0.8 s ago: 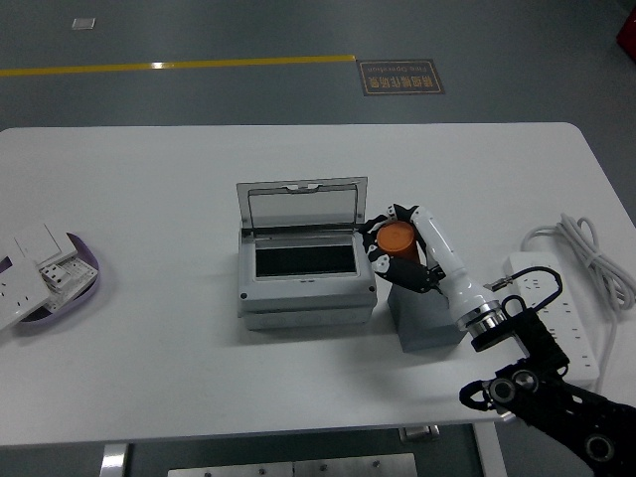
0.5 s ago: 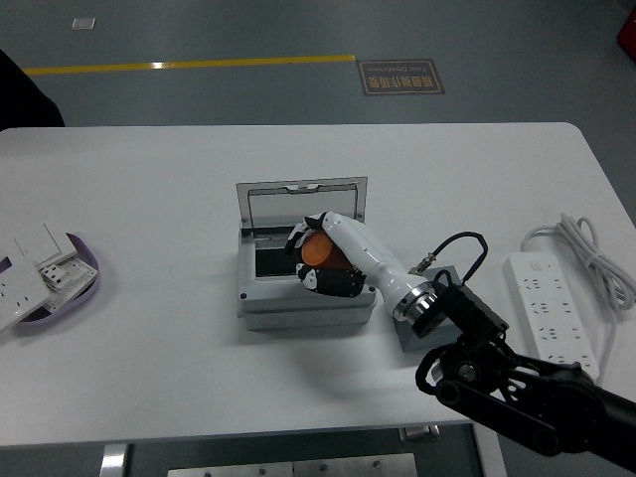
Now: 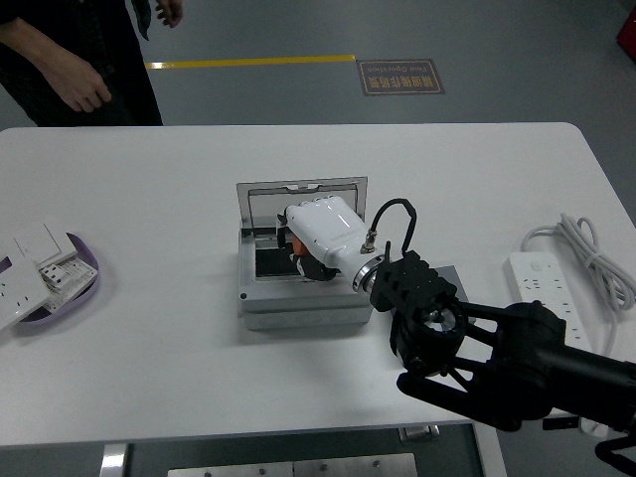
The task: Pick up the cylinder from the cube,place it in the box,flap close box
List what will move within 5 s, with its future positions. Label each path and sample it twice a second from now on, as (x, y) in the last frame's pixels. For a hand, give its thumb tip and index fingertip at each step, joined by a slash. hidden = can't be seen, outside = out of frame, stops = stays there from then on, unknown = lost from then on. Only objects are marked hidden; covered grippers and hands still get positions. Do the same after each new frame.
transparent hinged box lid: (302, 205) (302, 205) (302, 207) (301, 208) (301, 208) (302, 224) (303, 246) (304, 253) stops
white and black robot hand: (292, 257)/(281, 245) (281, 264)/(270, 233) (282, 264)/(273, 229) (277, 214)/(274, 181) (280, 187)/(281, 160) (288, 220)/(282, 192) (301, 253)/(289, 223) (356, 209)/(349, 186) (471, 157)/(470, 130) (540, 138)/(542, 104) (558, 132)/(562, 97)
human hand on the left: (108, 98)/(99, 105) (227, 108)/(228, 125) (230, 140)/(225, 153) (235, 174)/(218, 194) (257, 186)/(229, 227) (272, 194)/(239, 244) (233, 172)/(199, 219) (94, 136)/(73, 157) outside outside outside
human hand on the right: (166, 23)/(174, 26) (327, 94)/(333, 97) (350, 138)/(368, 161) (357, 158)/(388, 184) (338, 174)/(378, 214) (331, 188)/(375, 231) (336, 185)/(371, 209) outside outside outside outside

